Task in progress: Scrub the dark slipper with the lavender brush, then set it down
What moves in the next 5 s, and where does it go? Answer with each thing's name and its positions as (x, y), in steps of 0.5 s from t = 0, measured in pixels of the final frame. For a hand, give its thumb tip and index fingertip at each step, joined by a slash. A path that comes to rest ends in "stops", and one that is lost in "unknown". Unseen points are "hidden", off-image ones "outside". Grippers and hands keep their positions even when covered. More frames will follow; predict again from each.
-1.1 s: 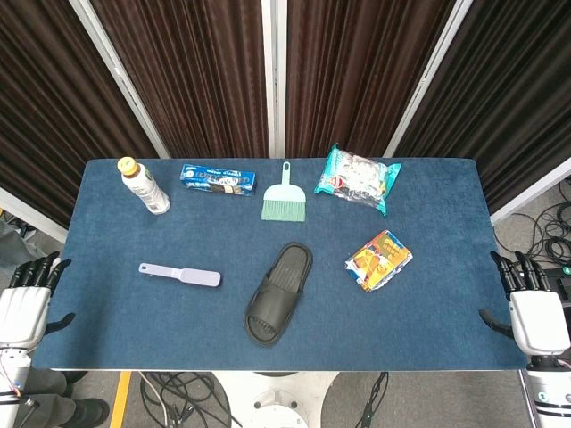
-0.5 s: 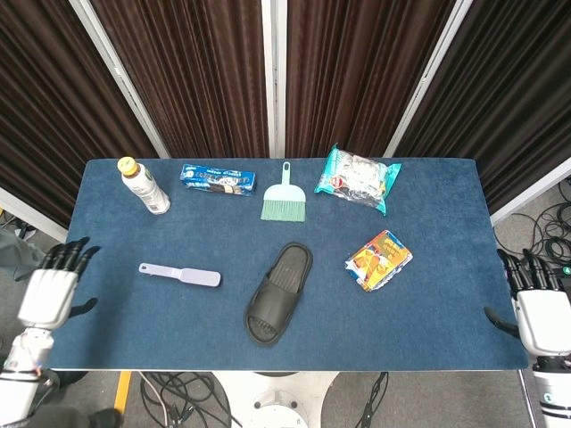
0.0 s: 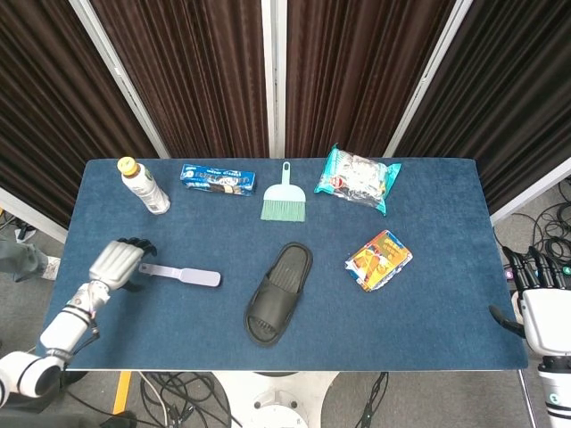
lavender brush: (181, 275) (181, 275) (181, 275) (182, 276) (184, 280) (189, 271) (202, 293) (222, 310) (236, 298) (240, 298) (238, 304)
left robot hand: (143, 288)/(156, 253) (154, 292)/(169, 259) (160, 292)/(173, 262) (166, 300)/(180, 270) (174, 295)/(179, 276) (185, 288)/(187, 266) (197, 304)/(204, 285) (214, 317)/(224, 300) (226, 305)/(237, 289) (231, 305)/(242, 290) (228, 311)/(240, 294)
right robot hand: (490, 306)/(503, 247) (489, 309)/(502, 249) (491, 309)/(504, 249) (490, 309)/(504, 250) (491, 309)/(506, 250) (454, 308)/(452, 252) (376, 299)/(344, 254) (323, 286)/(282, 255) (301, 277)/(274, 254) (296, 275)/(270, 253) (295, 275)/(269, 253)

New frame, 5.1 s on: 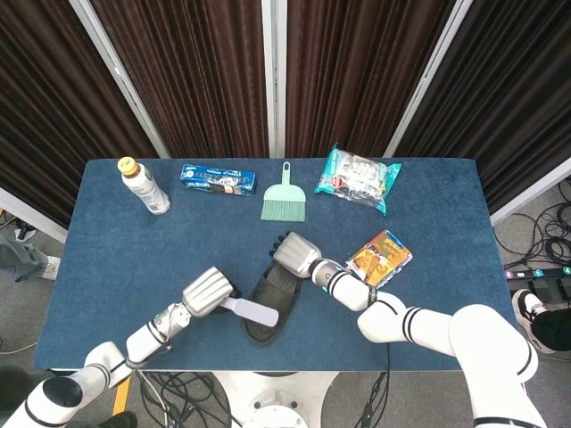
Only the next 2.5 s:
lavender brush: (237, 306) (239, 300) (238, 304) (235, 303) (216, 303) (190, 272)
left robot hand: (227, 312)/(239, 295) (229, 307)/(241, 290) (228, 309)/(240, 293) (226, 309)/(238, 293) (207, 310)/(218, 294) (180, 280)/(188, 262)
right robot hand: (295, 275)/(269, 252) (294, 275)/(269, 253) (294, 276)/(268, 253) (295, 276)/(269, 253) (309, 272)/(277, 243) (331, 262)/(290, 219)

